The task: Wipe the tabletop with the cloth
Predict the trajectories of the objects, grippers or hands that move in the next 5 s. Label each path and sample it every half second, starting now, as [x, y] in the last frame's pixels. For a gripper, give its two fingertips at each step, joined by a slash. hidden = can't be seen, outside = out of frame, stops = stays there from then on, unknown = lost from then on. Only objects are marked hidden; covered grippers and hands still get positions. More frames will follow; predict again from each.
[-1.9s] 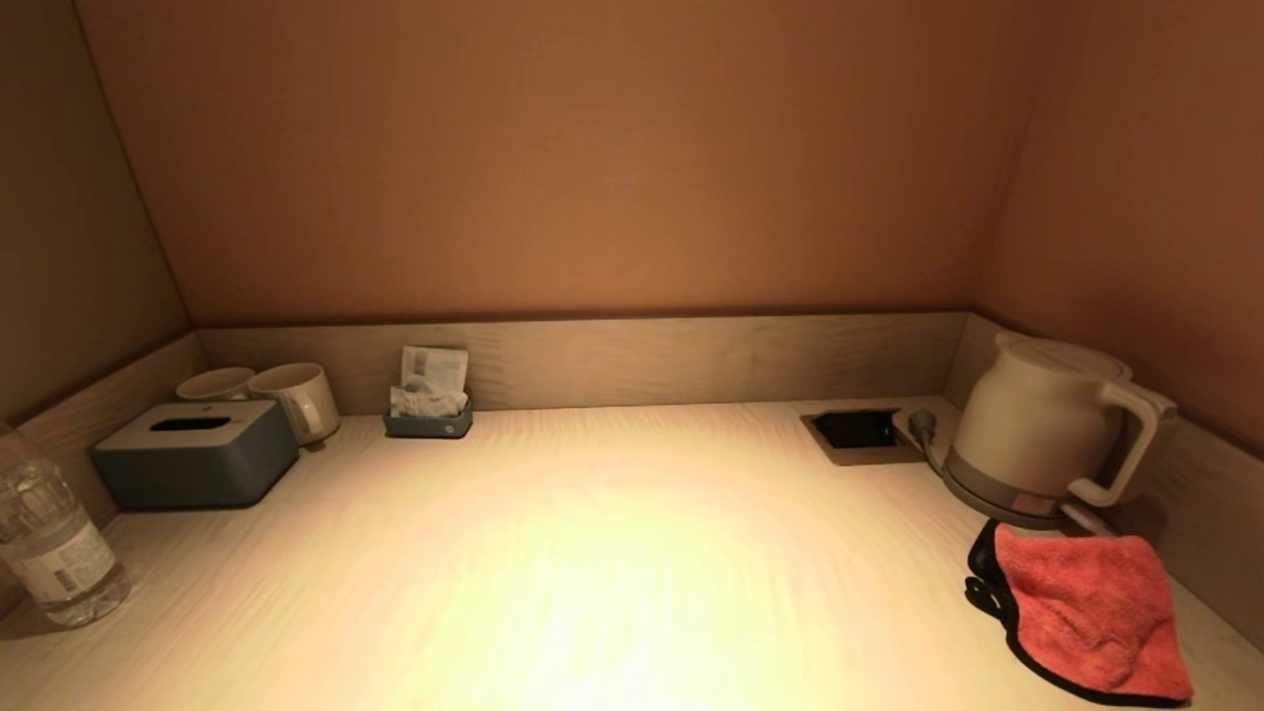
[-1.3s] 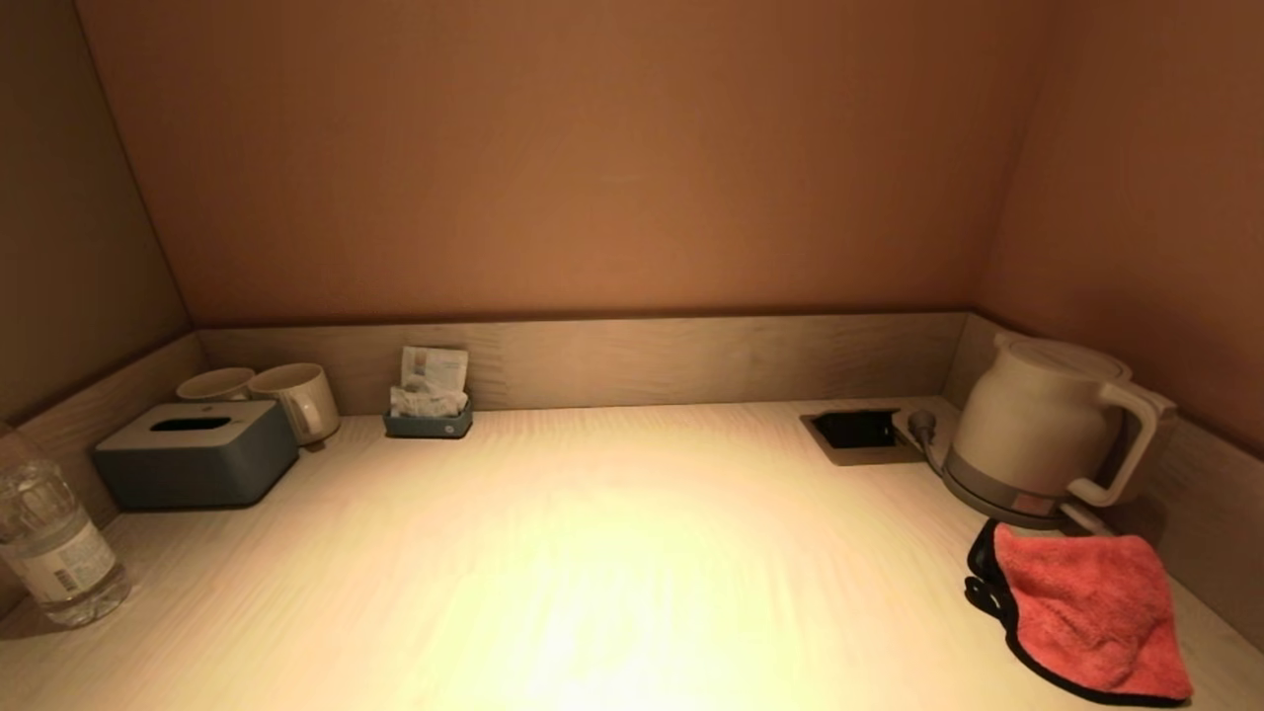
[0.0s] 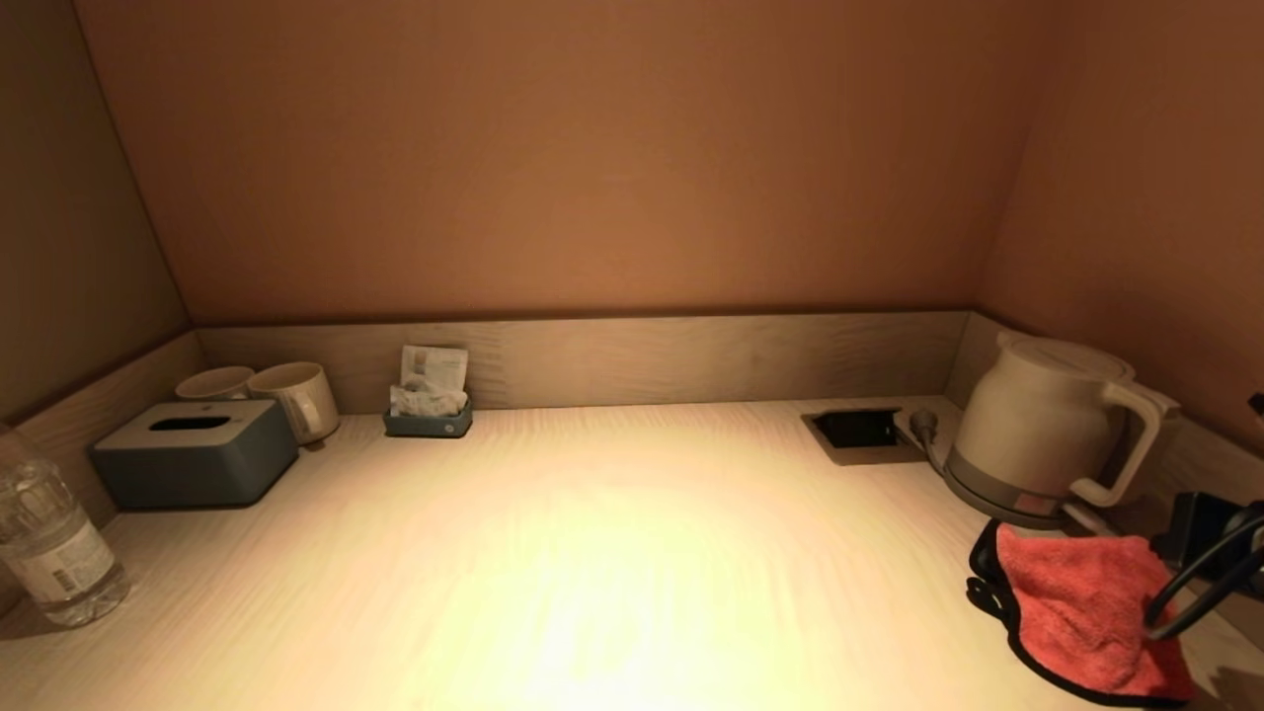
red cloth with black trim: [1082, 612] [1082, 612] [1082, 612] [1082, 612] [1082, 612] [1083, 612] [1070, 602] [1044, 563] [974, 500] [843, 458] [756, 461]
robot's right gripper: [1148, 536]/[1149, 536] [1127, 543]/[1128, 543] [1089, 542]/[1148, 563] [1063, 542]/[1162, 576] [1044, 547]/[1155, 586] [1031, 554]/[1131, 590] [1069, 567]/[1070, 567] [1053, 527]/[1054, 527] [993, 459]/[995, 459] [855, 405]/[856, 405] [753, 406]/[754, 406]

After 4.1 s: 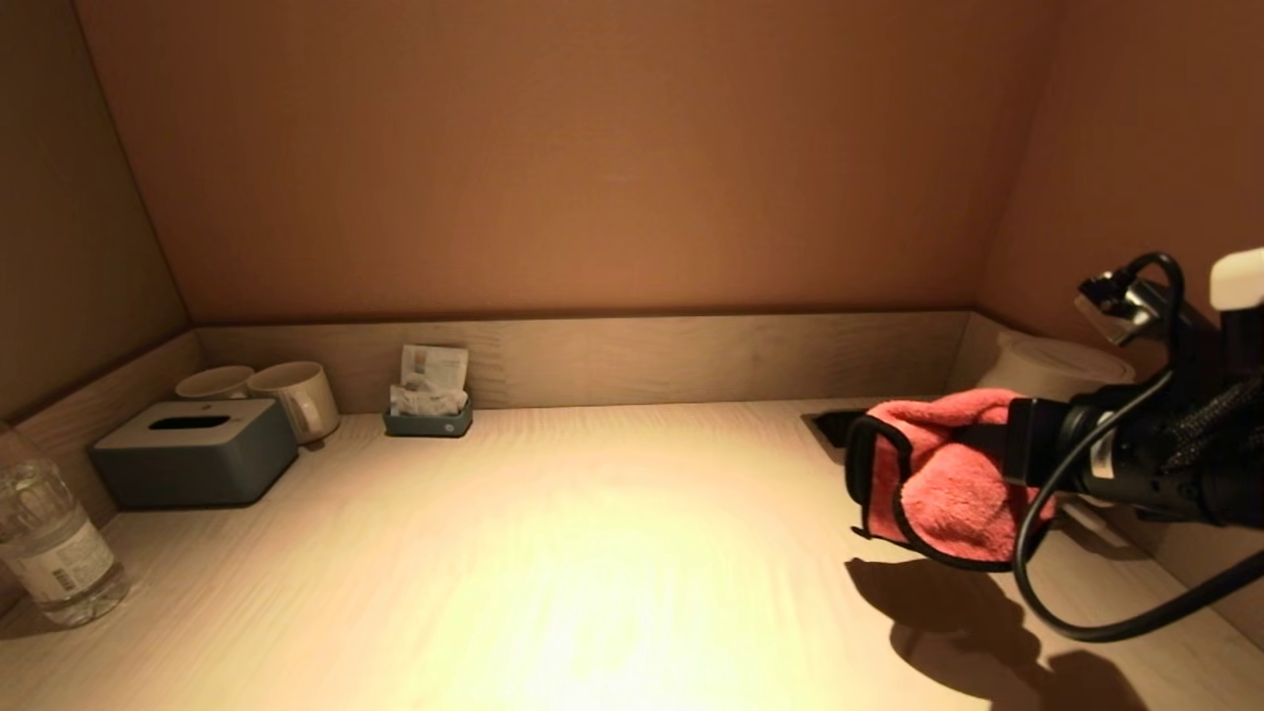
red cloth with black trim: [950, 480] [809, 453] [737, 464] [687, 513] [659, 564] [613, 625] [559, 644] [477, 644] [568, 616] [645, 602] [616, 643]
robot's right gripper: [956, 428]/[957, 428] [811, 399]/[812, 399] [737, 414]/[738, 414] [677, 462]/[678, 462] [653, 504]/[655, 504] [601, 599]/[602, 598] [528, 672]/[529, 671] [448, 610]/[450, 610] [584, 559]/[585, 559] [661, 619]/[662, 618] [560, 681]/[561, 680]

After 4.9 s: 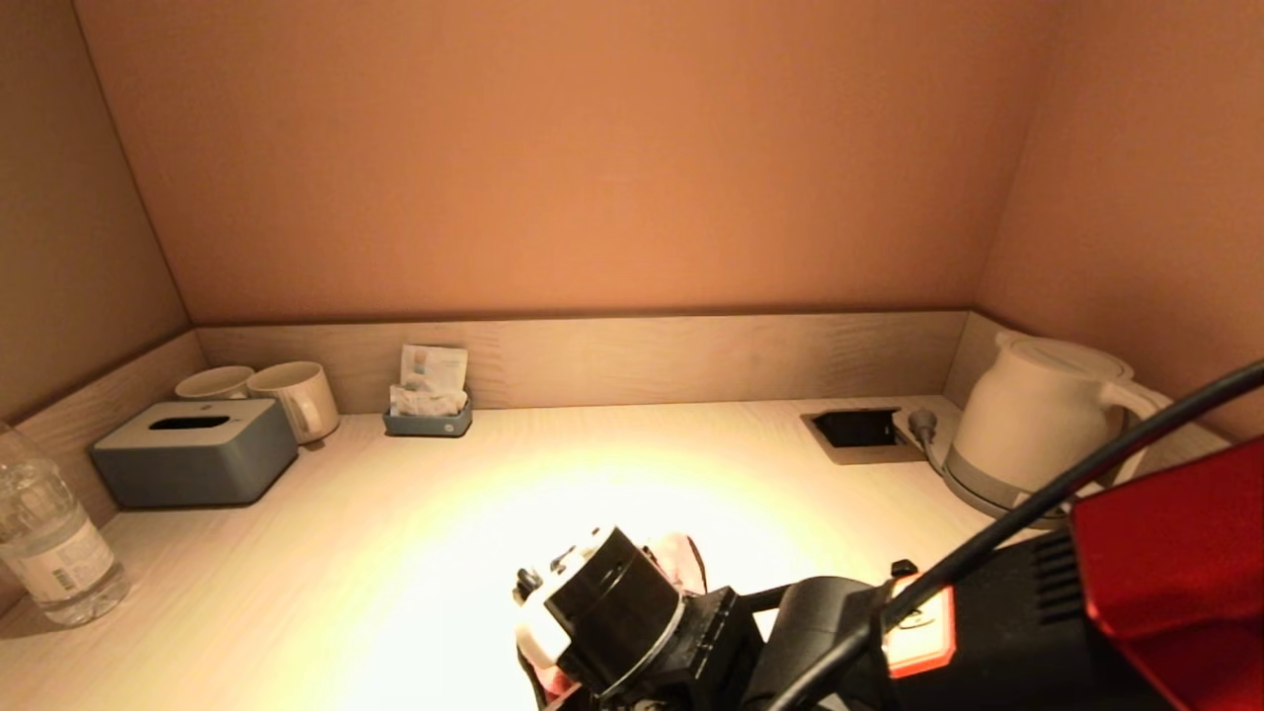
red cloth with black trim: [622, 642] [578, 649] [533, 657] [535, 640] [632, 620] [719, 594] [637, 627] [600, 637] [573, 642] [665, 614] [656, 573]
robot's right gripper: [578, 684]/[579, 683] [461, 621]/[462, 620] [452, 655]/[453, 654] [546, 628]/[547, 627] [636, 603]/[637, 603] [730, 576]/[731, 576] [618, 597]/[620, 596] [472, 638]/[473, 637] [554, 667]/[555, 665] [675, 619]/[677, 618] [709, 556]/[710, 555]

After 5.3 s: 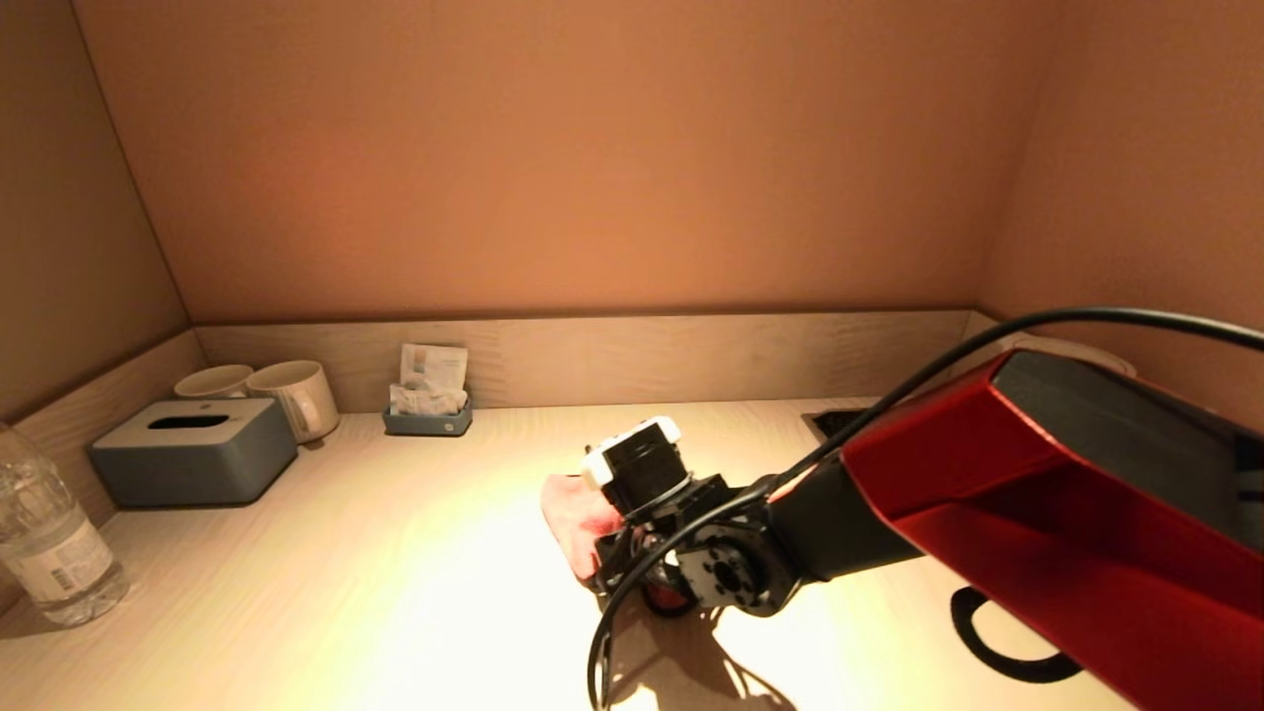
red cloth with black trim: [616, 541] [565, 572] [555, 628] [639, 626] [677, 567] [795, 506] [920, 479] [1042, 497] [1103, 509] [1099, 518] [1082, 516]
robot's right gripper: [632, 534]/[633, 533] [514, 625]/[515, 624] [565, 700]/[566, 698] [708, 626]/[709, 625] [725, 512]/[727, 511] [808, 423]/[810, 423] [933, 411]/[935, 411] [1065, 428]/[1067, 429] [1131, 454]/[1133, 454] [1120, 461]/[1121, 461] [1090, 462]/[1142, 475]

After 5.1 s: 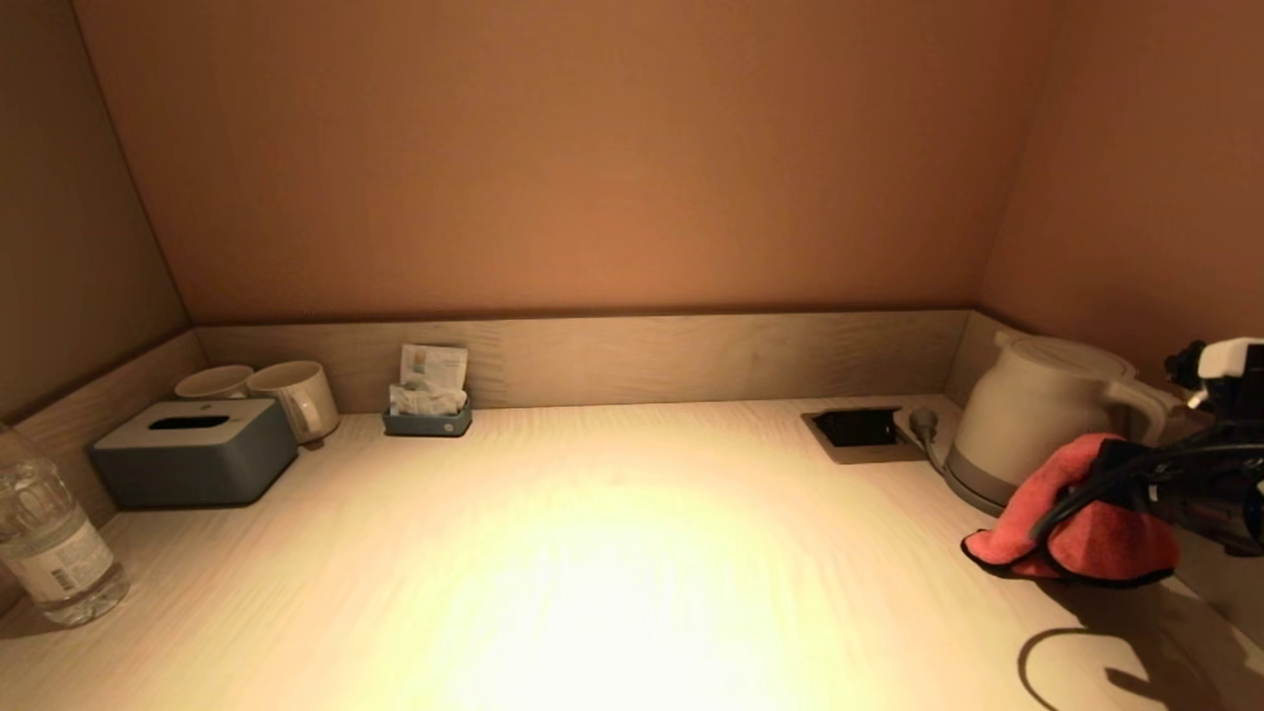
red cloth with black trim: [1076, 515] [1062, 521] [1038, 545] [1029, 557] [1029, 564] [1029, 571] stops
robot's right gripper: [1081, 459]/[1151, 477] [1053, 463]/[1163, 487] [1036, 508]/[1164, 525] [1026, 475]/[1153, 492] [1043, 478]/[1169, 507] [1049, 543]/[1184, 577] [1072, 518]/[1218, 542] [1180, 409]/[1251, 409] outside outside outside

